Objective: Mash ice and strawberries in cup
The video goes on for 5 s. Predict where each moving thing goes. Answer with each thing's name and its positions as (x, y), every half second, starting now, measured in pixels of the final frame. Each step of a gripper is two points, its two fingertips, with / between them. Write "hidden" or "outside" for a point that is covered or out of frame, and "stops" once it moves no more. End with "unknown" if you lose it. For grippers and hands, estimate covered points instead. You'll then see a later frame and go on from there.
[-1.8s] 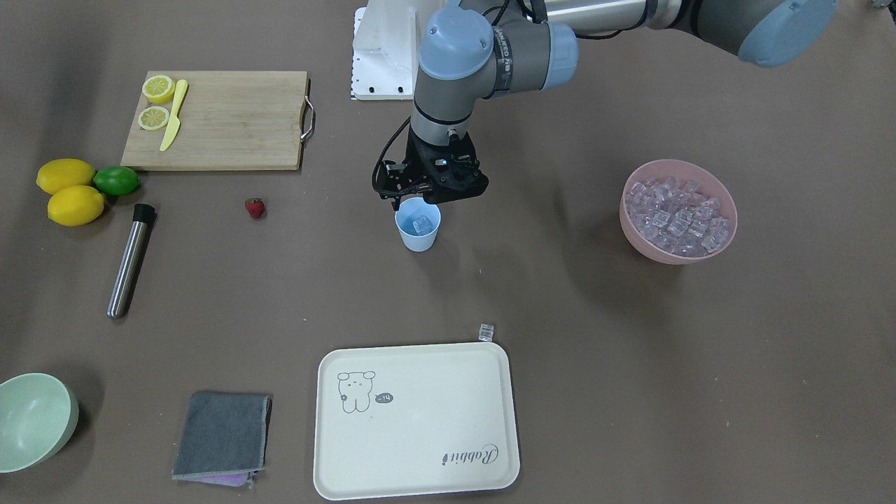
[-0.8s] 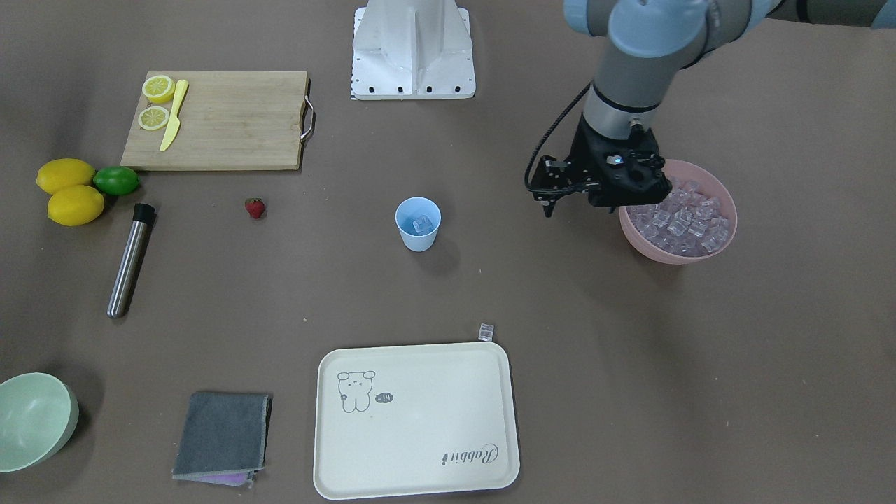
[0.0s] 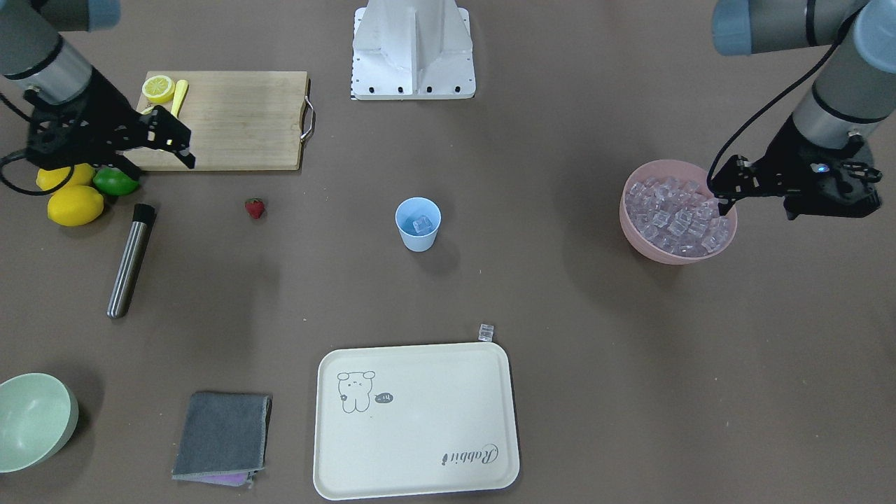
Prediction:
red strawberry: (255, 209) (255, 209) (255, 209) (255, 209) (266, 206) (282, 203) (325, 207) (372, 211) (411, 216) (410, 230) (410, 230)
robot's left gripper: (787, 216)/(724, 212) (818, 213)/(754, 209) (820, 213)/(756, 210) (819, 214)/(756, 210) (820, 214)/(756, 211) (820, 214)/(756, 211) (821, 211)/(757, 208) (817, 211)/(754, 207) (815, 213)/(752, 209) (815, 213)/(752, 209) (826, 209)/(763, 205)
robot's right gripper: (195, 166)/(144, 177) (266, 179)/(218, 189) (277, 192)/(232, 200) (271, 201)/(231, 208) (265, 208)/(248, 211) (285, 202)/(268, 206) (358, 196)/(340, 200) (417, 206)/(399, 209) (424, 214)/(405, 217) (442, 205)/(397, 211) (364, 207)/(310, 216)

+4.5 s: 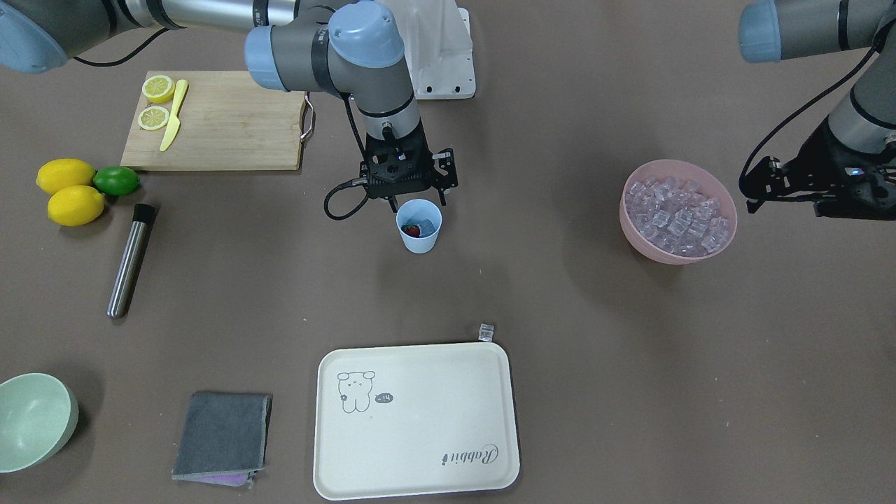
robot's left gripper: (815, 213)/(752, 209) (824, 209)/(761, 206) (877, 201)/(813, 194) outside/(862, 185) outside outside outside outside stops
robot's right gripper: (441, 206)/(399, 212) (374, 207)/(320, 215) (211, 208)/(153, 222) (51, 197)/outside outside outside (82, 228)/(27, 237) (116, 269)/(76, 273) (128, 278)/(91, 280) (136, 285)/(100, 287) (130, 289)/(112, 290)

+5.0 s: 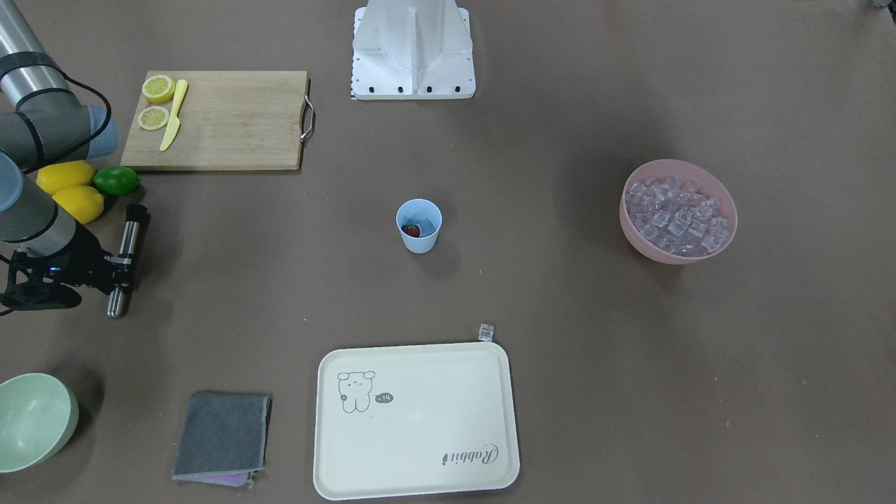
steel muddler with black tip: (126, 260) (131, 256) (147, 248) (250, 213) (340, 174) (385, 179) (407, 188) (412, 202) (418, 215) stops
robot's right gripper: (130, 289)/(112, 290) (134, 292)/(118, 293) (141, 280)/(124, 283) (247, 236)/(229, 242) (350, 191)/(332, 199) (402, 176)/(384, 184) (409, 188)/(390, 197) (424, 209)/(405, 217) (428, 216)/(409, 223) stops

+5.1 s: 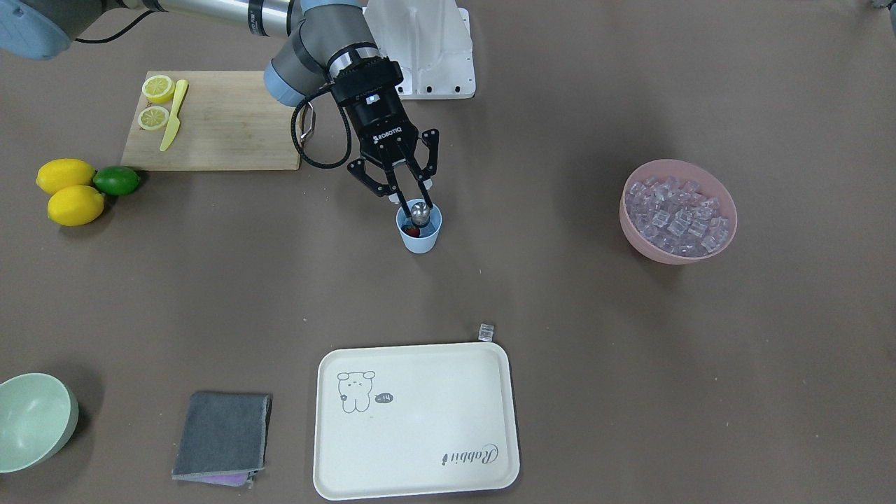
steel muddler with black tip: (420, 220) (421, 217) (427, 196) (432, 174) (428, 193) (423, 212) (422, 217) (383, 220) (305, 231) (227, 241) (151, 243)
robot's right gripper: (429, 215)/(412, 222) (432, 214)/(415, 222) (435, 210)/(418, 217) (443, 169)/(424, 179) (434, 187)/(416, 195) (432, 214)/(415, 222) (432, 217)/(415, 224) (440, 192)/(422, 200) (368, 220)/(349, 228) (239, 265)/(221, 272) (146, 265)/(129, 269)

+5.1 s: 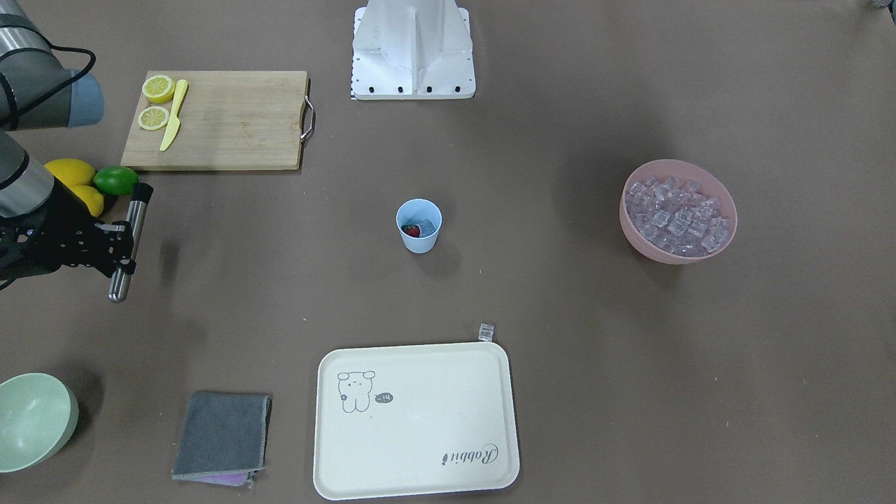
steel muddler with black tip: (130, 242) (121, 252) (114, 261) (121, 262) stops
robot's right gripper: (134, 270)/(117, 273) (122, 293)/(106, 294) (116, 292)/(101, 293) (123, 289)/(94, 290) (77, 281)/(25, 285) outside outside outside outside outside outside

